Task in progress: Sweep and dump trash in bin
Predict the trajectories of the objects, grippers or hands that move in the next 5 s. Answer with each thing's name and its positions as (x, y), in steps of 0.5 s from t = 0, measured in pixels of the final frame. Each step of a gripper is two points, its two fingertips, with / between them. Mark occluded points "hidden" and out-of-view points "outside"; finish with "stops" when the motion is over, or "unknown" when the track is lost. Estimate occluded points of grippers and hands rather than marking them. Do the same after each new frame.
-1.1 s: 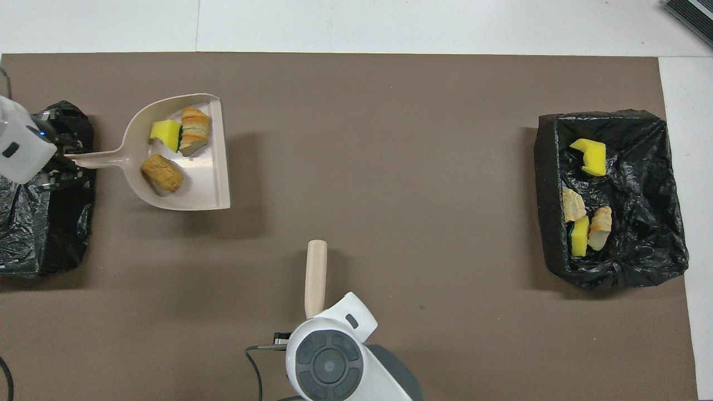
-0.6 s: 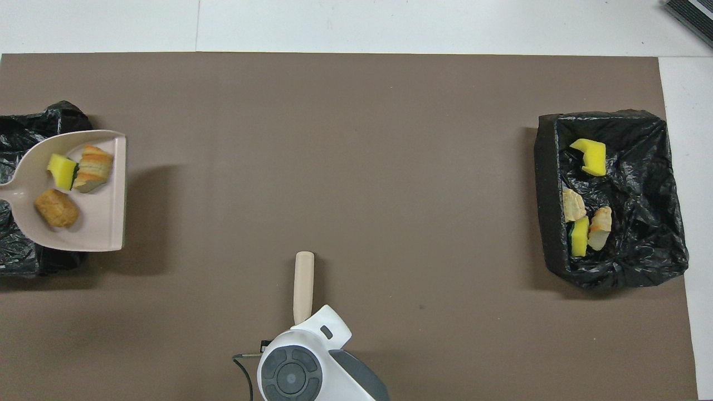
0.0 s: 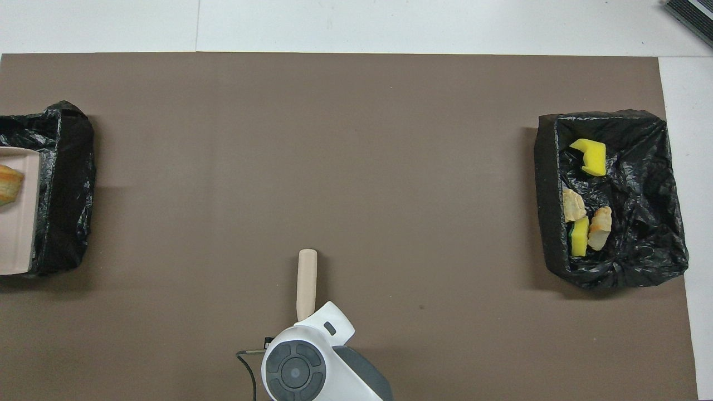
beige dustpan: (0, 209) (0, 206) hidden hidden (27, 164) (121, 141) (235, 123) (313, 135) (330, 143) stops
striped bread piece: (6, 185) (9, 174) (36, 168) (40, 169) (40, 169) (40, 169) (40, 169) (40, 169) hidden hidden (40, 169)
robot's left gripper: outside outside outside outside outside (46, 198)/(33, 185) (208, 177)/(194, 171) (307, 193)/(293, 190) (319, 197)/(298, 196) (225, 135)/(179, 139) (136, 139)/(84, 139)
robot's right gripper: (310, 341)/(298, 340) (317, 341)/(292, 340) (324, 325)/(288, 321) (401, 275)/(353, 263) (539, 219)/(482, 204) (608, 188)/(542, 181) (637, 177)/(571, 174) (644, 183)/(579, 178) (643, 193)/(578, 188) (648, 191)/(583, 184) (652, 188)/(586, 181)

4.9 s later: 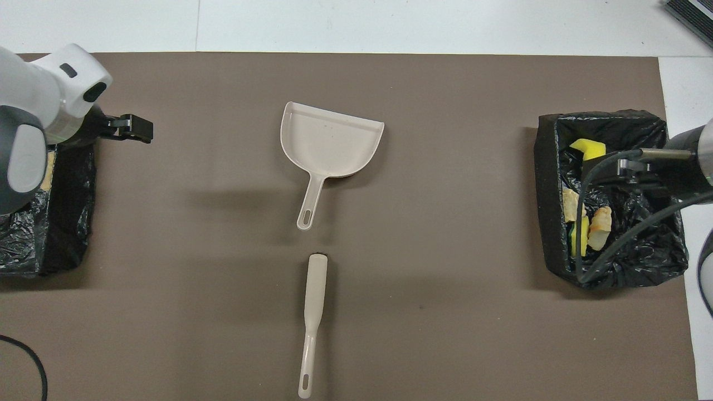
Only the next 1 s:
robot's left gripper: (145, 135)/(94, 136) (89, 176)/(27, 172) (89, 191)/(30, 187)

